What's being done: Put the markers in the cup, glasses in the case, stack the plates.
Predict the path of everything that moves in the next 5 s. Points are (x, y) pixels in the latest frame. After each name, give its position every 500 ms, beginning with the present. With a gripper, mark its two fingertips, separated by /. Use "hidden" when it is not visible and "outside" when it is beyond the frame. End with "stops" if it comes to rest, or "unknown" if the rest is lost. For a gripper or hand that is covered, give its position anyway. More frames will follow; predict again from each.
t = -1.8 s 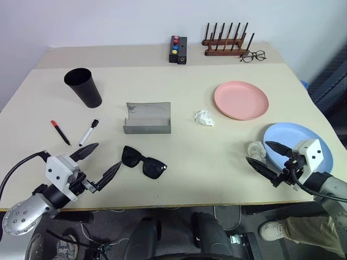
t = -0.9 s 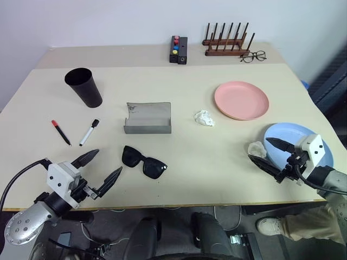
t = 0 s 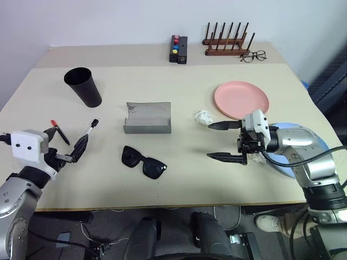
white marker with black cap: (89, 132) (89, 132) (88, 132) (88, 132) (87, 136) (92, 117) (80, 73) (50, 47) (31, 46) (38, 56) (49, 54)
left gripper: (57, 127)/(88, 134) (55, 132)/(86, 138) (69, 129)/(99, 134) (78, 129)/(96, 132) (83, 134)/(91, 135) (90, 112)/(95, 113) (78, 70)/(84, 70) (47, 44)/(53, 44) (27, 41)/(34, 41) (34, 50)/(40, 50) (45, 49)/(51, 49)
right gripper: (208, 126)/(206, 154) (194, 118)/(191, 145) (196, 120)/(194, 147) (197, 119)/(193, 146) (196, 118)/(192, 145) (194, 113)/(189, 140) (189, 102)/(182, 127) (184, 94)/(176, 117) (182, 92)/(173, 113) (181, 90)/(171, 110) (181, 91)/(170, 112)

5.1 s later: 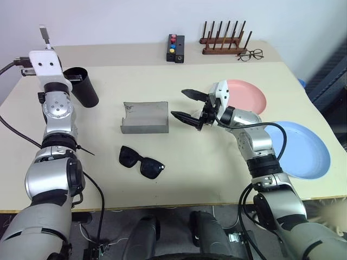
white marker with black cap: (51, 54) (61, 58) (63, 59) (65, 62) hidden (61, 122) (54, 126) (58, 124) stops
black marker with red cap: hidden (57, 133) (57, 133) (57, 133) (57, 133) (57, 133) (50, 137) stops
black cup: (80, 87) (80, 87) (80, 87) (80, 87) (80, 87) (80, 87) (72, 89) stops
left gripper: (47, 49)/(53, 49) (57, 52)/(63, 52) (60, 53)/(66, 53) (57, 54)/(70, 54) (51, 55)/(78, 53) (48, 46)/(78, 43) (38, 53)/(63, 56) (21, 97)/(34, 97) (18, 108)/(39, 114) (30, 111)/(56, 121) (46, 116)/(72, 129)
right gripper: (181, 91)/(170, 112) (182, 93)/(171, 113) (182, 94)/(171, 114) (183, 94)/(172, 114) (183, 94)/(172, 113) (183, 94)/(172, 113) (188, 92)/(177, 111) (182, 101)/(173, 122) (173, 118)/(169, 143) (171, 116)/(166, 141) (171, 113)/(166, 139)

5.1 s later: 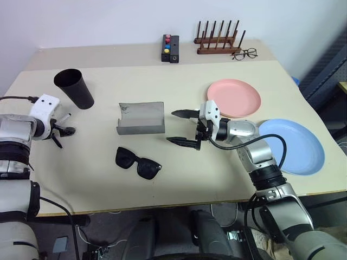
white marker with black cap: (56, 125) (56, 125) (59, 127) (59, 127) (34, 120) hidden hidden (56, 40) (57, 44) (63, 54) (72, 64)
left gripper: (49, 117)/(75, 131) (48, 119)/(71, 130) (57, 125)/(62, 128) (56, 125)/(61, 127) (30, 121)/(37, 122) outside outside (53, 34)/(59, 35) (54, 40)/(60, 41) (52, 45)/(64, 45) (40, 57)/(59, 54)
right gripper: (171, 113)/(166, 138) (173, 112)/(168, 137) (178, 112)/(171, 136) (178, 112)/(171, 136) (179, 110)/(172, 135) (180, 102)/(173, 127) (181, 98)/(173, 122) (182, 96)/(174, 120) (183, 96)/(174, 120) (184, 96)/(175, 120) (186, 97)/(177, 121)

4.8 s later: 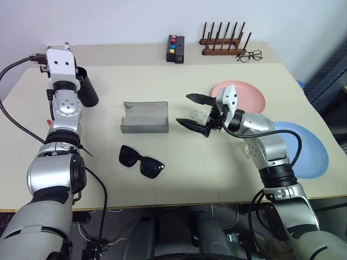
black marker with red cap: (56, 133) (54, 134) (51, 135) hidden hidden hidden (72, 123) (88, 115) hidden hidden hidden
left gripper: (49, 46)/(69, 46) (26, 73)/(44, 67) (3, 100)/(18, 88) (16, 125)/(30, 114) (35, 134)/(52, 123) (51, 137)/(66, 128) (55, 133)/(62, 129) (55, 128)/(61, 125) (69, 123)/(77, 119) (83, 117)/(92, 113) (78, 114)/(82, 112)
right gripper: (185, 96)/(176, 119) (188, 99)/(179, 123) (190, 102)/(182, 127) (186, 101)/(179, 125) (182, 101)/(176, 126) stops

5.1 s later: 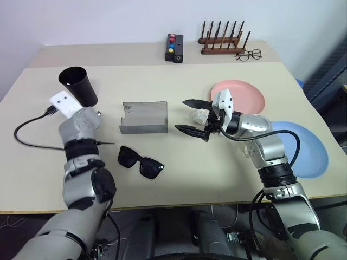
black marker with red cap: hidden hidden (2, 31) (31, 23) (45, 28) (54, 31) (50, 28) hidden (65, 106) (78, 116) (87, 121)
black cup: (78, 86) (83, 84) (79, 86) (79, 86) (80, 85) (80, 85) (80, 85) (79, 86) (80, 87) (82, 86) (86, 86)
left gripper: (76, 113)/(81, 111) (5, 124)/(9, 122) (5, 38)/(11, 35) (33, 31)/(38, 29) (46, 38)/(52, 36) (54, 41)/(60, 41) (49, 38)/(58, 38) (42, 38)/(64, 39) (35, 51)/(63, 51) (27, 93)/(53, 86) (47, 129)/(69, 116)
right gripper: (182, 102)/(175, 126) (183, 101)/(176, 126) (182, 88)/(173, 112) (181, 83)/(172, 107) (181, 83)/(171, 106) (182, 83)/(172, 106) (183, 84)/(173, 107) (185, 85)/(174, 107) (186, 85)/(176, 108) (189, 85)/(179, 108) (189, 86)/(179, 109)

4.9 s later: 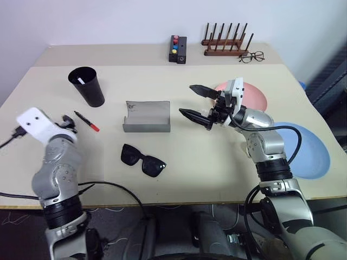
black marker with red cap: (87, 121) hidden hidden hidden hidden hidden (26, 39) (42, 26) (43, 30) (37, 66) (39, 120)
left gripper: (43, 128)/(66, 116) (63, 131)/(83, 117) (76, 129)/(91, 118) (82, 125)/(91, 118) (79, 125)/(83, 122) (43, 90)/(47, 86) (27, 44)/(32, 40) (42, 32)/(48, 28) (44, 37)/(49, 33) (38, 72)/(42, 68) (40, 122)/(43, 119)

